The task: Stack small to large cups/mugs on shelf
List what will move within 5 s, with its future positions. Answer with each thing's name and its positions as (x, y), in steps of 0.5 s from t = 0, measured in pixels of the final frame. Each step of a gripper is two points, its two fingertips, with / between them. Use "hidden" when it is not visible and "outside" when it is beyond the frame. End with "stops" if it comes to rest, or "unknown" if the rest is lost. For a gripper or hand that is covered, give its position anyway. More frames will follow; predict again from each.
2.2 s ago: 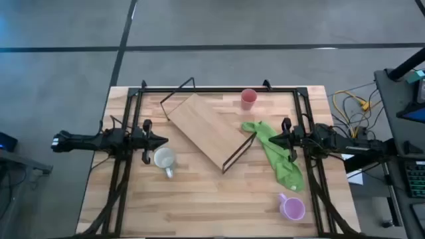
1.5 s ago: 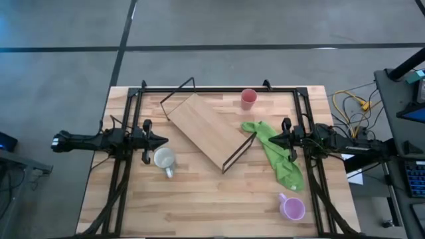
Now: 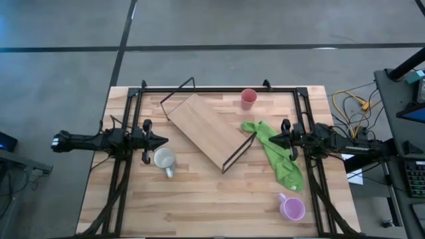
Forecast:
robot's left gripper: (170, 142)/(170, 142) (169, 135)/(169, 135) (168, 114)/(168, 114) (165, 99)/(165, 99) (149, 91)/(149, 91) (147, 94)/(147, 94) (145, 93)/(145, 93) (148, 99)/(151, 104) (158, 143)/(161, 147) (168, 155)/(172, 158) (173, 155)/(177, 158)
robot's right gripper: (269, 139)/(269, 139) (273, 134)/(273, 134) (285, 127)/(285, 127) (308, 105)/(308, 105) (279, 109)/(279, 109) (269, 107)/(269, 107) (274, 110)/(274, 110) (270, 111)/(270, 111) (269, 112)/(269, 112) (267, 117)/(267, 117) (268, 121)/(268, 121)

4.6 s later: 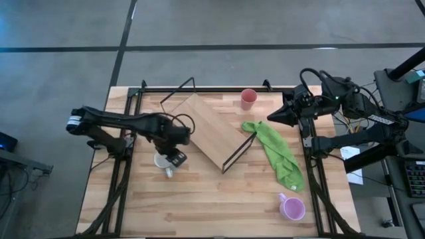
white and grey-blue mug: (165, 161) (165, 161) (165, 161) (164, 161) (165, 160) (169, 158) (170, 143) (174, 121) (176, 118) (178, 115) (179, 112)
robot's left gripper: (170, 155)/(174, 159) (173, 155)/(177, 159) (173, 157)/(177, 160) (171, 159)/(174, 162) (172, 160)/(173, 160) (176, 159)/(176, 159) (180, 145)/(180, 145) (182, 120)/(182, 120) (184, 108)/(184, 109) (186, 111)/(187, 111) (186, 112)/(187, 112)

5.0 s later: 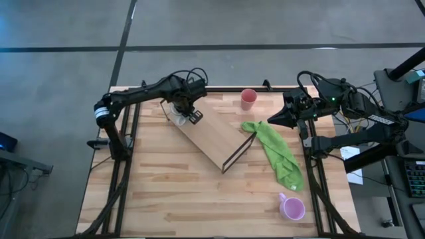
robot's left gripper: (186, 112)/(187, 112) (186, 113)/(186, 113) (186, 113)/(187, 113) (189, 112)/(190, 113) (193, 108)/(194, 109) (192, 106)/(194, 107) (192, 106)/(194, 107) (191, 103)/(195, 106) (193, 94)/(197, 96) stops
robot's right gripper: (268, 121)/(268, 121) (268, 121)/(268, 121) (268, 121)/(268, 121) (268, 121)/(268, 121) (268, 121)/(268, 121) (268, 121)/(268, 121) (268, 121)/(268, 121) (268, 121)/(268, 121) (267, 118)/(267, 118) (262, 108)/(262, 108) (251, 109)/(252, 105)

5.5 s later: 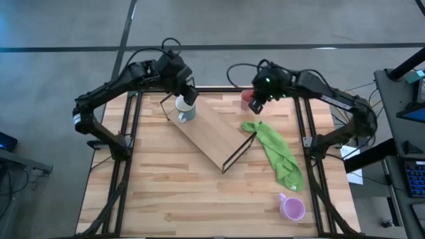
small pink cup: (248, 99) (248, 99) (248, 99) (248, 99) (248, 99) (248, 99) (244, 98) (233, 101) (219, 113) (209, 120) (207, 122)
robot's left gripper: (194, 91)/(198, 94) (196, 78)/(199, 81) (196, 79)/(200, 82) (196, 79)/(200, 82) (196, 79)/(200, 82) (196, 79)/(200, 82) (196, 79)/(199, 82) (196, 78)/(199, 82) (195, 78)/(199, 81) (191, 76)/(195, 79) (191, 76)/(194, 80)
robot's right gripper: (250, 96)/(252, 93) (245, 98)/(247, 96) (243, 101)/(244, 99) (242, 101)/(244, 99) (243, 101)/(244, 99) (244, 102)/(245, 101) (245, 101)/(245, 101) (231, 100)/(231, 100) (219, 118)/(219, 118) (207, 123)/(207, 123) (208, 124)/(208, 124)

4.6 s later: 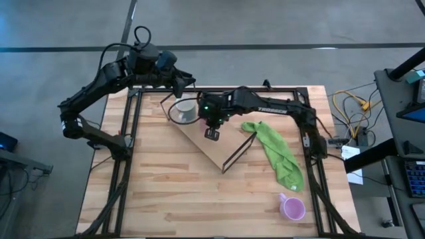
robot's left gripper: (191, 76)/(194, 79) (191, 76)/(194, 80) (191, 76)/(194, 80) (191, 76)/(194, 80) (191, 77)/(194, 80) (191, 77)/(194, 80) (191, 77)/(194, 80) (191, 77)/(194, 80) (192, 78)/(195, 82) (196, 90)/(197, 94) (197, 95)/(198, 99)
robot's right gripper: (207, 124)/(207, 124) (208, 125)/(208, 125) (208, 127)/(208, 127) (207, 127)/(207, 127) (207, 128)/(207, 128) (207, 129)/(207, 129) (206, 131)/(206, 130) (203, 130)/(204, 127) (214, 141)/(215, 138) (229, 160)/(231, 157) (243, 189)/(246, 186)

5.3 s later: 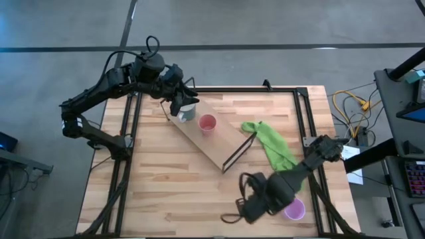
purple mug: (292, 208) hidden hidden hidden (292, 208) (291, 207) (290, 206) (286, 201) (277, 186) (263, 162) (246, 136)
robot's right gripper: (255, 204)/(259, 203) (267, 215)/(271, 215) (287, 220)/(290, 220) (285, 215)/(288, 214) (283, 213)/(286, 212) (278, 208)/(281, 208) (280, 208)/(283, 208) (276, 208)/(276, 208) (279, 196)/(279, 196) (260, 174)/(260, 174) (249, 147)/(249, 147)

